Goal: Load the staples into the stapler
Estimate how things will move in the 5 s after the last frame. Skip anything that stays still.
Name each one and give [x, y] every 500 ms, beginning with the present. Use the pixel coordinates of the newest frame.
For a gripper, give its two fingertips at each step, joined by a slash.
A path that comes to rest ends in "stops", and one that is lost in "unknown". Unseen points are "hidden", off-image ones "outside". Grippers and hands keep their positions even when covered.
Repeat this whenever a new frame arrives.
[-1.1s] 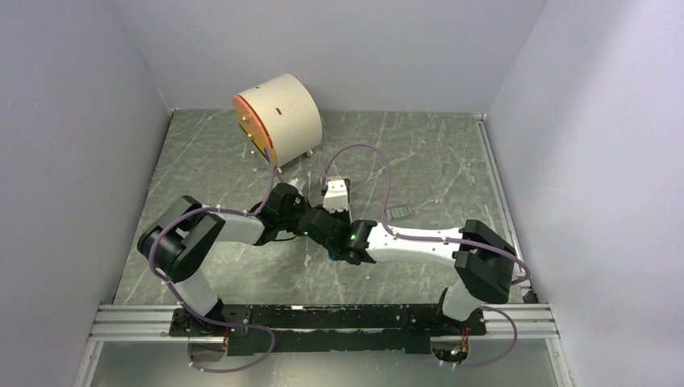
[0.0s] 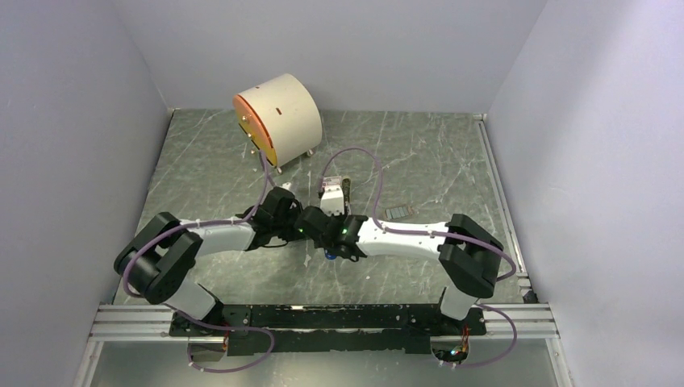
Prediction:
blue stapler: [325, 235] [321, 230] [317, 225] [314, 221] stops
robot's left gripper: [308, 234]/[313, 233] [295, 237]/[301, 236] [288, 239]/[292, 238] [272, 231]/[278, 228] [258, 231]/[274, 223] [280, 209]/[303, 206] [304, 206]/[322, 205] [314, 210]/[331, 210] [317, 214]/[333, 213] [340, 222]/[347, 222] [351, 226]/[355, 226]
robot's right gripper: [322, 235]/[336, 232] [322, 241]/[338, 238] [324, 243]/[332, 241] [307, 230]/[321, 228] [314, 197]/[336, 195] [338, 181]/[361, 179] [346, 178]/[357, 177] [344, 180]/[357, 179] [343, 182]/[352, 181] [353, 180]/[362, 179] [358, 182]/[367, 181]

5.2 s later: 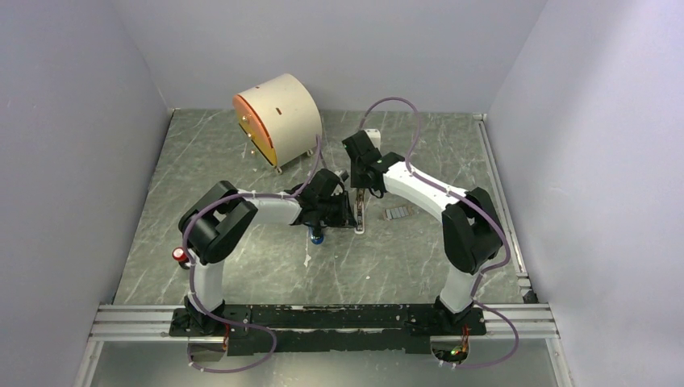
robot's left gripper: [353, 227]/[357, 227] [355, 227]/[356, 227] [355, 227]/[356, 227] [355, 227]/[356, 227] [344, 226]/[345, 226] [339, 220]/[341, 220] [329, 206]/[334, 206] [324, 200]/[331, 200] [322, 204]/[329, 204] [318, 202]/[324, 203] [282, 183]/[307, 185]
robot's right gripper: [358, 182]/[367, 182] [361, 188]/[370, 188] [357, 201]/[366, 201] [357, 223]/[365, 223] [356, 226]/[364, 226] [354, 223]/[368, 224] [353, 206]/[371, 208] [360, 218]/[363, 218] [361, 213]/[362, 213] [360, 211]/[363, 211] [372, 184]/[394, 186]

